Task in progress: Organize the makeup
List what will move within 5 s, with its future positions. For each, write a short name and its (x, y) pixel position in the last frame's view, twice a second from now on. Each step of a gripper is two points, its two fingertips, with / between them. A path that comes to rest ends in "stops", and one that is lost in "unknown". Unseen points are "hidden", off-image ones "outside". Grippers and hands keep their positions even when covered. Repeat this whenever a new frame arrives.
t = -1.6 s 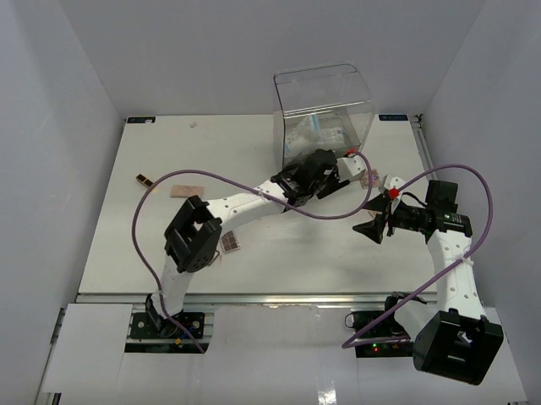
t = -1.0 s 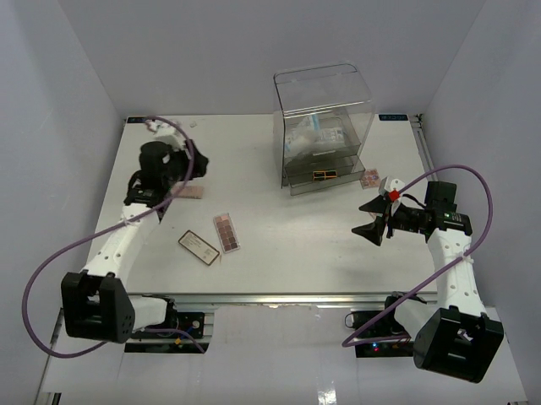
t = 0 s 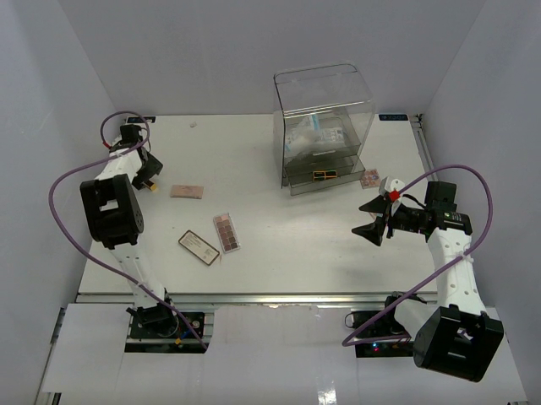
black and gold lipstick: (146, 182) (151, 184) (156, 186) (210, 182) (272, 186) (293, 192) (302, 192) (306, 195) (316, 180) (321, 167) hidden
robot's left gripper: (143, 186)/(156, 174) (136, 181)/(147, 171) (140, 183)/(145, 179) (184, 165)/(188, 160) (278, 179)/(280, 179) (298, 181)/(299, 183) (309, 180)/(310, 181) (310, 180)/(312, 182) (287, 158)/(297, 164) (230, 177)/(253, 186) (218, 181)/(243, 191)
robot's right gripper: (351, 229)/(359, 208) (352, 229)/(359, 208) (352, 228)/(360, 208) (349, 226)/(355, 207) (324, 214)/(323, 197) (303, 207)/(305, 190) (300, 201)/(302, 187) (299, 197)/(300, 192) (303, 204)/(304, 199) (327, 161)/(331, 155) (313, 173)/(315, 166)

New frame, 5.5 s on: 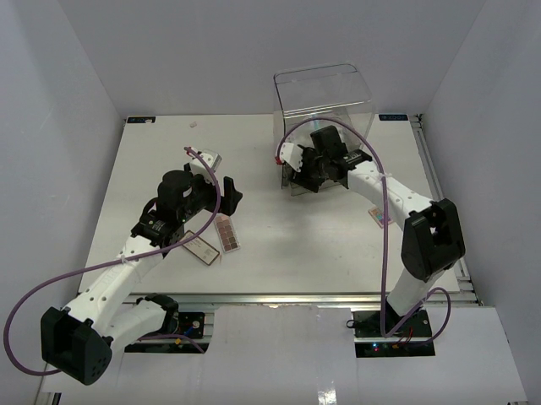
clear organizer drawer: (324, 171) (324, 171) (320, 162) (315, 151) stops
clear organizer drawer: (318, 164) (318, 164) (316, 161) (314, 159) (314, 159) (314, 159) (314, 159) (314, 158) (316, 160) (319, 170) (325, 181)
robot's left gripper: (217, 184)/(241, 194) (215, 185)/(240, 195) (215, 185)/(240, 195) (217, 186)/(241, 197) (225, 194)/(248, 203) (222, 192)/(246, 201) stops
robot's right gripper: (301, 185)/(306, 167) (317, 205)/(317, 205) (327, 189)/(326, 183) (320, 179)/(321, 164) (329, 192)/(344, 171) (322, 183)/(336, 184) (322, 169)/(328, 176) (323, 166)/(326, 171) (323, 163)/(323, 164) (333, 179)/(333, 180) (338, 188)/(342, 195)

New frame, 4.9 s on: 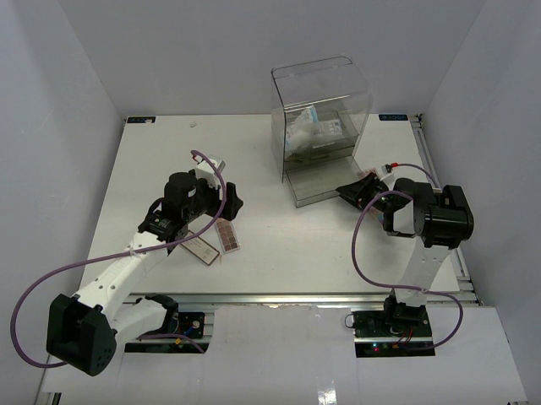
multicolored square palette: (383, 215) (383, 215) (383, 215) (383, 215) (383, 215) (384, 214) (383, 206) (364, 182) (336, 173) (335, 176) (335, 178)
robot's right gripper: (338, 188)/(341, 194) (341, 194)/(349, 196) (366, 212)/(386, 202) (376, 214)/(397, 203) (374, 218)/(394, 207) (372, 218)/(392, 207) (375, 214)/(392, 205) (343, 182)/(358, 166) (327, 176)/(342, 163) (327, 174)/(345, 161) (331, 178)/(351, 164)

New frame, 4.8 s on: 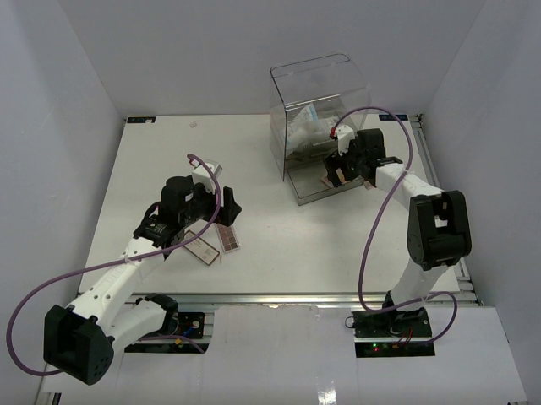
long brown eyeshadow palette: (227, 233) (227, 233) (227, 233) (230, 230) (247, 214) (278, 196) (312, 186) (313, 181) stops
robot's left gripper: (217, 199)/(240, 208) (219, 219)/(242, 216) (211, 234)/(234, 223) (216, 232)/(234, 224) (221, 228)/(236, 223) (277, 184)/(292, 189) (315, 170)/(324, 184) (318, 165)/(325, 179) (316, 163)/(329, 182) (279, 165)/(297, 186) (220, 187)/(245, 202)
robot's right gripper: (329, 177)/(348, 165) (328, 193)/(345, 177) (335, 202)/(352, 186) (337, 201)/(353, 185) (339, 201)/(356, 185) (345, 198)/(363, 183) (354, 197)/(373, 184) (360, 196)/(379, 183) (362, 196)/(381, 183) (372, 191)/(393, 185) (374, 177)/(396, 172)

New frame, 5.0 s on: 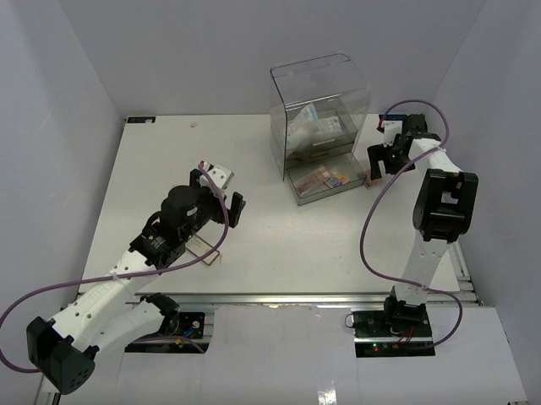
pink square palette: (369, 178) (369, 178) (370, 178) (372, 176) (374, 173) (378, 170) (379, 168) (374, 169) (345, 169) (342, 174) (341, 175)
robot's right gripper: (373, 179)/(394, 173) (368, 186)/(389, 182) (367, 188)/(388, 186) (368, 184)/(389, 182) (369, 180)/(390, 176) (369, 178)/(388, 172) (370, 179)/(386, 174) (372, 172)/(389, 164) (333, 177)/(348, 168) (336, 179)/(351, 170) (337, 178)/(354, 169)

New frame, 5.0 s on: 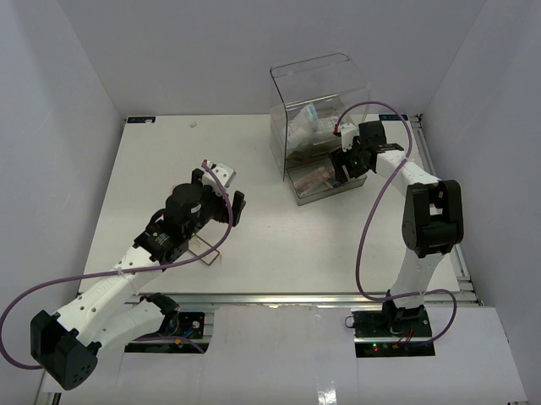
cream palette with dark border: (199, 247) (199, 247) (199, 247) (199, 247) (199, 247) (199, 247) (215, 230) (284, 209) (315, 195) (318, 183) (318, 181)
robot's left gripper: (219, 186)/(245, 201) (219, 188)/(245, 203) (221, 207)/(247, 212) (194, 238)/(217, 223) (189, 255)/(209, 236) (194, 254)/(208, 241) (212, 228)/(225, 219) (305, 196)/(317, 207) (318, 176)/(325, 191) (314, 165)/(321, 179) (311, 162)/(321, 181)
robot's right gripper: (337, 178)/(354, 169) (334, 179)/(351, 168) (327, 215)/(337, 199) (328, 216)/(338, 199) (330, 214)/(341, 196) (331, 213)/(342, 196) (336, 210)/(348, 193) (355, 201)/(370, 188) (358, 200)/(373, 188) (361, 199)/(376, 187) (362, 198)/(378, 187)

